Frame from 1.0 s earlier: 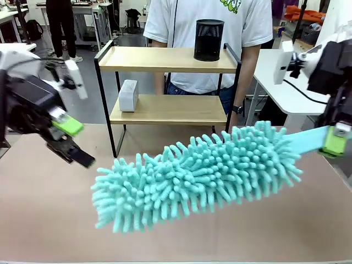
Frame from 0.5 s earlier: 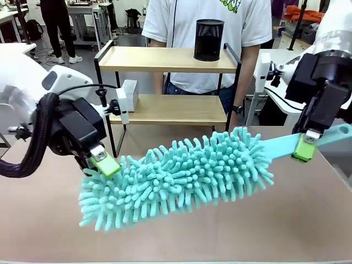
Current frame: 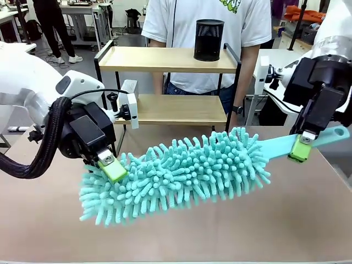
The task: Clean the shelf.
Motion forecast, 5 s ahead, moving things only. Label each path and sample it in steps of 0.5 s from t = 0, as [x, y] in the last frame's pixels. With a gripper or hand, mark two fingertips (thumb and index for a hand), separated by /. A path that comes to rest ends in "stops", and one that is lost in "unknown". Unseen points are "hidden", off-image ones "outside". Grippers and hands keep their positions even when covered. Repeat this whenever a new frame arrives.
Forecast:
turquoise microfiber duster: [199, 171] [197, 172] [197, 172] [196, 173] [169, 154] [69, 59] [8, 40] [27, 87] [35, 107] stops
hand on the left: outside outside outside outside outside outside outside [115, 73]/[111, 76] [86, 76]/[79, 81] [64, 81]/[58, 83] [64, 81]/[58, 82]
robot's left gripper: [120, 180]/[127, 203] [128, 195]/[129, 200] [128, 195]/[130, 201] [127, 197]/[129, 201] [111, 187]/[114, 191] [17, 100]/[24, 106] outside [29, 108]/[31, 114] [34, 112]/[36, 117] [33, 112]/[35, 118] [29, 107]/[34, 123]
robot's right gripper: [295, 162]/[298, 159] [294, 163]/[297, 160] [294, 162]/[297, 159] [290, 166]/[303, 150] [293, 156]/[311, 130] [348, 122]/outside outside outside stops

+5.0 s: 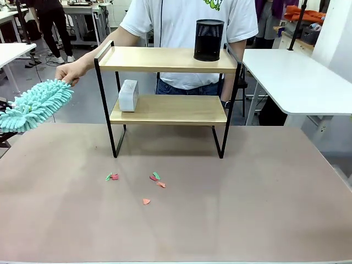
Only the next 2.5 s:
turquoise microfiber duster: [36, 104] [39, 98] [67, 34] [108, 30] [141, 26] [142, 22]
hand on the left: [64, 81]/[58, 82] [66, 78]/[61, 78] [101, 64]/[100, 69] outside outside outside
robot's left gripper: [29, 107]/[34, 123] [24, 98]/[31, 121] [15, 79]/[32, 113] [67, 102]/[74, 134] stops
robot's right gripper: outside outside [347, 122]/outside [305, 133]/[317, 104] stops

